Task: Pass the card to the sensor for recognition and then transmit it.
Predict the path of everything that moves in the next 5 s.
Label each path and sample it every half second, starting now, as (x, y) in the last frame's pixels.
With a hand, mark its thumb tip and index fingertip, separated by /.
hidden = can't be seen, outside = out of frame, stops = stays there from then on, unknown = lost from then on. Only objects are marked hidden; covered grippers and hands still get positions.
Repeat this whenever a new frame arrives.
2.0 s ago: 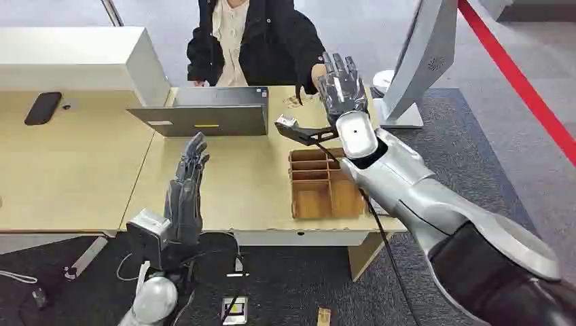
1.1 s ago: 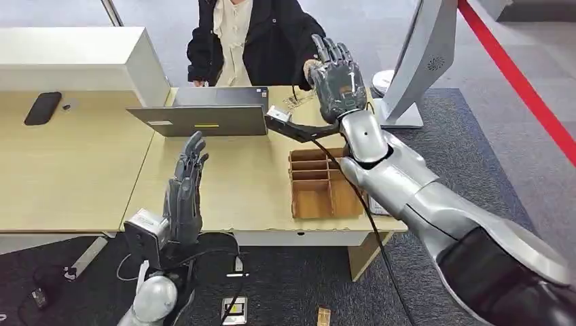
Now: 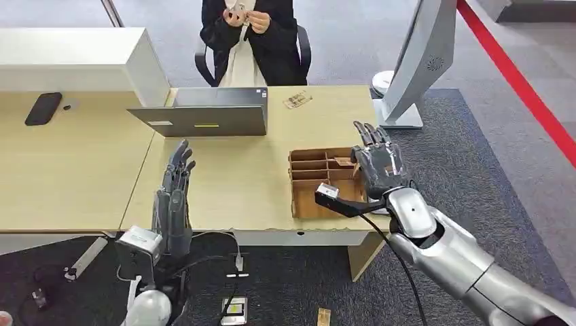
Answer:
gold card: (346, 161) (346, 162) (347, 277) (291, 322) (277, 307) stops
gold card: (297, 100) (297, 100) (297, 100) (297, 100) (297, 100) (297, 100) (302, 88) (316, 83) (340, 146) (342, 158) (343, 160)
gold card: (241, 11) (249, 4) (248, 13) (247, 18) (251, 33) (237, 42) hidden hidden hidden hidden hidden
left robot hand: (176, 169)/(186, 140) (169, 167)/(177, 139) (177, 168)/(189, 140) (179, 170)/(192, 141) (179, 170)/(192, 141) (181, 171)/(194, 143) stops
right robot hand: (355, 155)/(355, 122) (352, 156)/(352, 121) (383, 166)/(388, 140) (397, 175)/(400, 150) (394, 175)/(400, 149) (393, 185)/(400, 165) (393, 198)/(400, 178) (392, 199)/(399, 178) (389, 199)/(398, 176) stops
human hand on the left: (239, 13)/(235, 11) (247, 9)/(244, 5) (247, 16)/(242, 13) (247, 25)/(242, 22) (250, 35)/(248, 32) (237, 43)/(234, 39) (231, 58)/(228, 56) (219, 64)/(222, 69) (215, 73)/(217, 79) (217, 74)/(220, 80) (220, 74)/(221, 80)
human hand on the right: (248, 19)/(248, 13) (253, 11)/(254, 5) (254, 19)/(254, 13) (255, 28)/(254, 23) (262, 36)/(260, 31) (294, 91)/(301, 98) (302, 82)/(307, 89) (315, 78)/(322, 84) (333, 141)/(343, 141) (331, 129)/(345, 132) (308, 14)/(315, 7)

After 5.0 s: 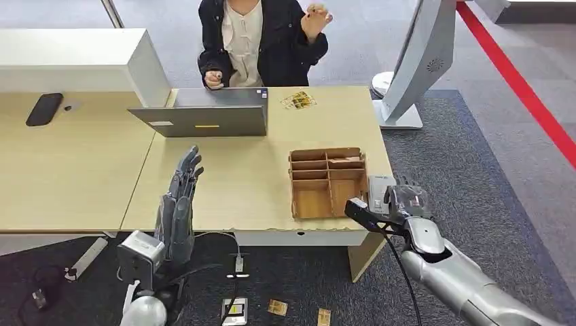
gold card: hidden (408, 167) (412, 104) (365, 87) (328, 78) hidden hidden (298, 72) (302, 95) stops
left robot hand: (182, 175)/(196, 146) (179, 176)/(193, 147) (158, 169)/(167, 139) (171, 163)/(182, 133) (192, 160)/(207, 130) (200, 159)/(218, 129) (200, 158)/(218, 128) (200, 159)/(218, 129) (199, 165)/(217, 136) stops
right robot hand: (387, 196)/(396, 176) (413, 160)/(428, 133) (408, 95)/(445, 51) (359, 82)/(383, 37) (327, 74)/(339, 33) (334, 78)/(346, 43) (338, 74)/(341, 40) (342, 78)/(336, 45) (341, 116)/(327, 84) (335, 150)/(320, 120) (343, 155)/(331, 126)
human hand on the left: (220, 74)/(221, 80) (220, 52)/(220, 59) (200, 59)/(193, 69) (202, 64)/(197, 69) stops
human hand on the right: (308, 14)/(315, 7) (311, 18)/(319, 23) (319, 34)/(316, 56) (309, 42)/(308, 67) (317, 57)/(320, 81) (331, 77)/(334, 92) (318, 70)/(321, 78) (307, 69)/(311, 73) (303, 88)/(313, 97) (293, 89)/(308, 100) (294, 91)/(306, 99)

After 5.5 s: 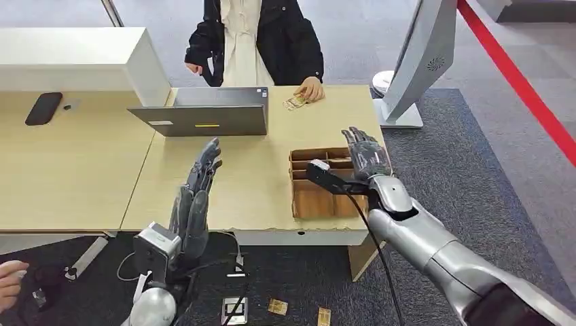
gold card: (343, 160) (343, 160) (343, 160) (343, 160) (343, 160) (343, 160) (343, 160) (344, 158) (339, 142) (332, 124) (326, 105)
right robot hand: (350, 160)/(343, 131) (343, 158)/(334, 130) (338, 155)/(327, 127) (347, 158)/(340, 130) (351, 160)/(346, 131) (351, 159)/(346, 131) (349, 155)/(352, 131) (350, 152)/(356, 128) (344, 134)/(351, 107) (337, 112)/(344, 82) (329, 91)/(337, 57)
human hand on the right: (295, 93)/(303, 99) (296, 93)/(303, 99) (296, 93)/(304, 99) (296, 93)/(304, 99) (296, 93)/(304, 99) (296, 93)/(304, 99) (296, 93)/(304, 99) (296, 93)/(304, 99) (303, 92)/(307, 100) (311, 91)/(310, 100) (320, 89)/(313, 101)

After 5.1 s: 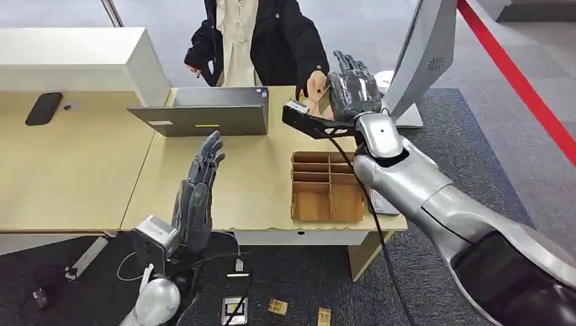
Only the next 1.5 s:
gold card: (325, 101) (322, 86) (322, 78) (325, 81)
left robot hand: (201, 162)/(218, 131) (206, 159)/(224, 129) (210, 158)/(229, 128) (212, 158)/(232, 129)
right robot hand: (328, 86)/(336, 52) (325, 74)/(334, 37) (326, 69)/(334, 33) (333, 78)/(335, 44)
human hand on the right: (321, 89)/(313, 101) (320, 80)/(315, 94) (319, 76)/(319, 89) (319, 81)/(326, 90)

